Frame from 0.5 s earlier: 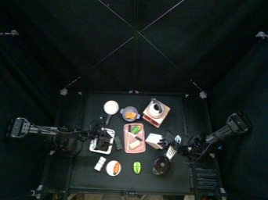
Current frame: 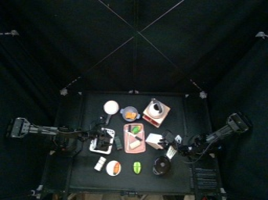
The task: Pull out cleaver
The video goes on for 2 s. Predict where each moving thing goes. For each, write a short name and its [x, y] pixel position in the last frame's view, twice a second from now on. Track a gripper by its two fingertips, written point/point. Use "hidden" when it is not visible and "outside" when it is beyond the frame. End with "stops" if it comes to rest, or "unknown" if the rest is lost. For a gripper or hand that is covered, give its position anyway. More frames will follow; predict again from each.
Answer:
black-handled toy cleaver: [160, 144] [160, 144] [163, 144] [166, 146] [168, 147]
robot's right gripper: [161, 146]/[162, 143] [161, 146]/[163, 143] [164, 148]/[165, 145] [167, 148]/[168, 145] [169, 149]/[170, 146]

